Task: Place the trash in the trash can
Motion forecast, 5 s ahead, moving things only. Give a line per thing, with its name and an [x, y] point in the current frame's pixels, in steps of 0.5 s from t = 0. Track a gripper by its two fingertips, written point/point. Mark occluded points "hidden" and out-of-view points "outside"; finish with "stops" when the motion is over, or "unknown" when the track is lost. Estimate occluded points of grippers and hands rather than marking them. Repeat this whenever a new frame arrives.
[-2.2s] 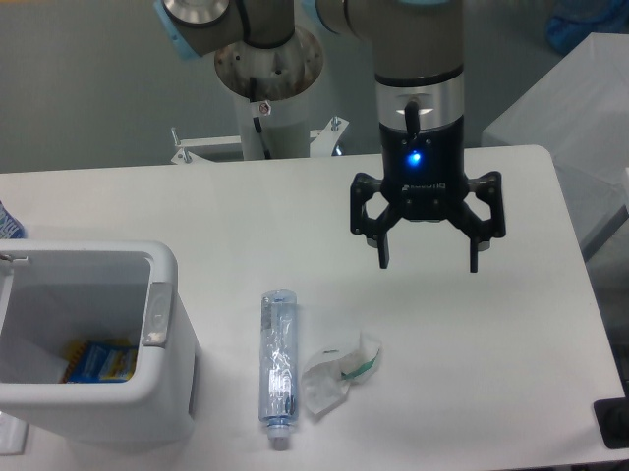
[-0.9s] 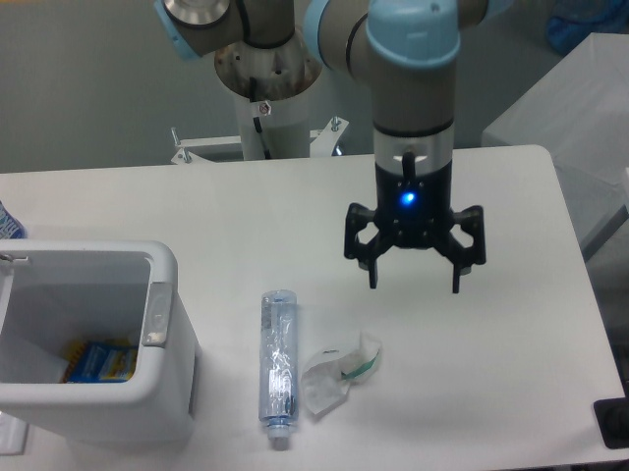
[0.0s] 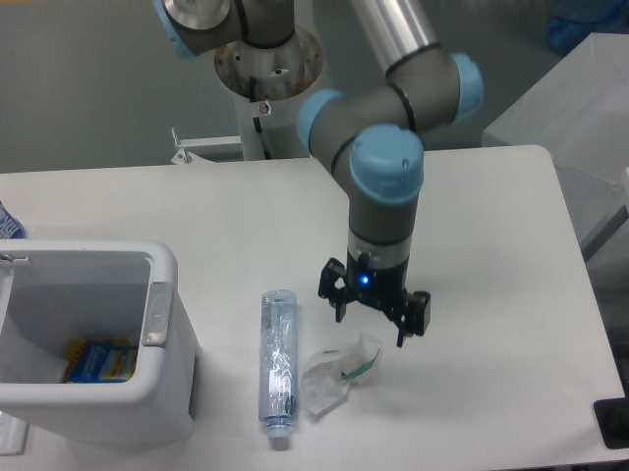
crumpled white and green plastic wrapper: [340, 374] [339, 377] [337, 379] [340, 390] [348, 407] [339, 405] [249, 364] [124, 308] [52, 317] [83, 362] [83, 362]
gripper: [400, 341]/[343, 318] [385, 367]/[337, 337] [373, 373]/[331, 345] [349, 362]/[349, 362] [359, 372]/[359, 372] [337, 369]/[337, 369] [280, 311]/[280, 311] [131, 253]/[131, 253] [35, 258]/[35, 258] [78, 268]/outside [272, 300]/[195, 292]

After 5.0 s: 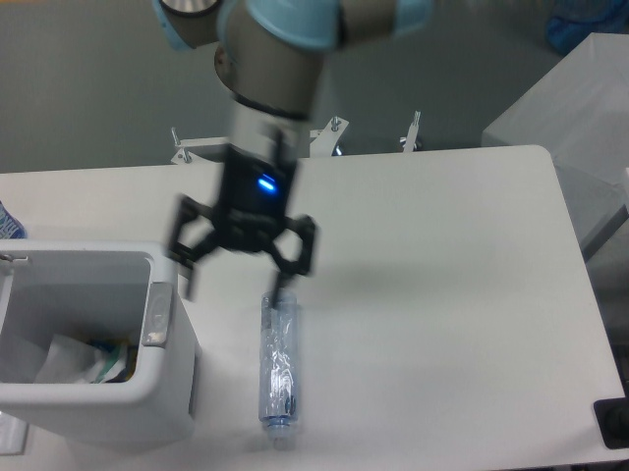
clear plastic bottle: [278, 364] [278, 364] [278, 364] [278, 364] [278, 364] [278, 364] [278, 364] [276, 364] [274, 365] [291, 358] [322, 346]
gripper: [272, 300]/[195, 292] [361, 376]/[298, 385] [342, 421]/[283, 427] [317, 431]/[259, 437] [319, 435]/[264, 442] [313, 439]/[262, 445] [308, 440]/[265, 445] [302, 439]/[271, 443] [292, 440]/[270, 443] [292, 442]/[272, 444] [409, 441]/[382, 449]

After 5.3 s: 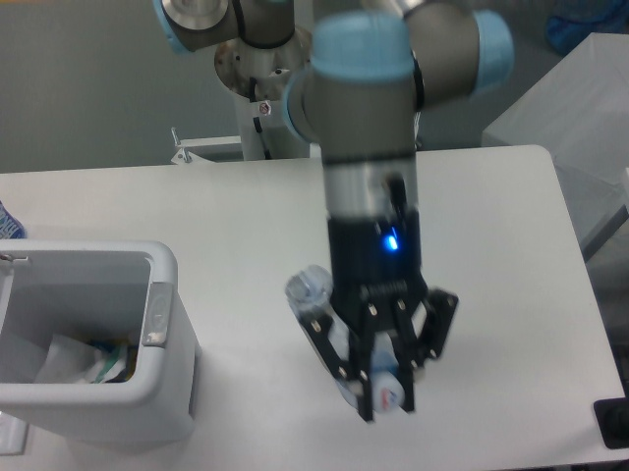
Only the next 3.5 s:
clear plastic bottle: [343, 338] [239, 292] [106, 277] [68, 290] [79, 320] [88, 339] [69, 351] [67, 351]
gripper: [406, 410]/[375, 418] [252, 317]/[211, 316] [49, 324]/[4, 317] [36, 361]/outside [60, 411]/[18, 406] [67, 421]/[14, 415] [118, 412]/[12, 398] [312, 379]/[218, 381]

